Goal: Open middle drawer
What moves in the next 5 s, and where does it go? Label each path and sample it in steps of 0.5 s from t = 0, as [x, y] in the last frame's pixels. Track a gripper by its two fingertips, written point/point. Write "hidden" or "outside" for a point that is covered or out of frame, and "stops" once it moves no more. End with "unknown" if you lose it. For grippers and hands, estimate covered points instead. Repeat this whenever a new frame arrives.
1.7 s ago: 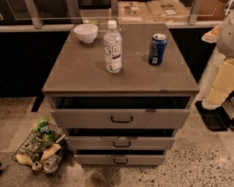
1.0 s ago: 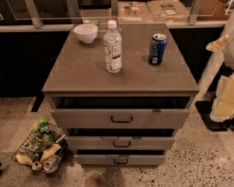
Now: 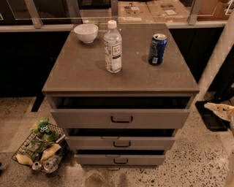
robot gripper: [205, 105]/[230, 183] [196, 109]/[212, 181] [188, 113]/[194, 179] [174, 125]/[172, 183] [167, 130]/[162, 185] [165, 131]/[159, 184] [167, 130]/[162, 182] [170, 129]/[165, 180] [169, 130]/[166, 179] [167, 132]/[166, 181] [164, 132]/[166, 178]

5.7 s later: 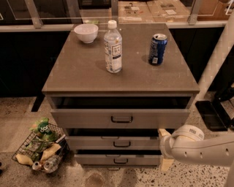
robot gripper: [159, 130]/[163, 171] [156, 130]/[160, 169] [154, 130]/[158, 169] [152, 131]/[154, 166] [150, 133]/[150, 160] [149, 136]/[148, 152] [148, 137]/[147, 146] [148, 138]/[147, 147] stops

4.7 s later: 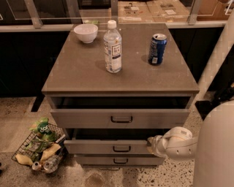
robot gripper: [148, 139]/[147, 148] [148, 139]/[147, 148] [147, 141]/[147, 150] [147, 141]/[147, 150] [147, 142]/[147, 150] [147, 142]/[147, 150] [147, 142]/[147, 150] [147, 142]/[147, 150] [147, 142]/[147, 150] [147, 142]/[147, 150] [147, 142]/[147, 153]

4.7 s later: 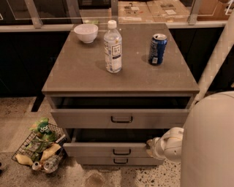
robot gripper: [147, 142]/[147, 150] [147, 142]/[147, 155] [147, 142]/[147, 159] [148, 137]/[150, 167] [149, 131]/[152, 171] [149, 130]/[153, 168] [149, 133]/[150, 161] [147, 138]/[148, 153] [147, 142]/[148, 149] [148, 142]/[149, 148] [149, 141]/[150, 146]

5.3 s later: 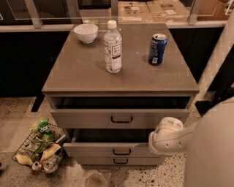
robot gripper: [150, 140]/[150, 145] [150, 139]/[150, 145] [150, 139]/[150, 144] [145, 143]/[146, 147] [144, 143]/[144, 146] [144, 142]/[145, 145] [144, 138]/[145, 142] [145, 138]/[146, 142] [145, 136]/[146, 140] stops

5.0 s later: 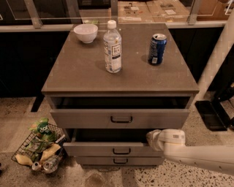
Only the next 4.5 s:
gray drawer with black handle: [120, 143] [120, 145] [120, 148] [120, 149] [120, 150] [120, 151] [120, 151] [120, 154] [120, 158] [120, 160]
robot gripper: [147, 135]/[147, 139] [148, 138]/[149, 142] [150, 141]/[150, 145] [149, 143]/[150, 147] [149, 145]/[150, 149] [149, 147]/[149, 151] [147, 149]/[148, 153] [146, 154]/[147, 159] [149, 161]/[150, 165] [150, 165]/[151, 169]

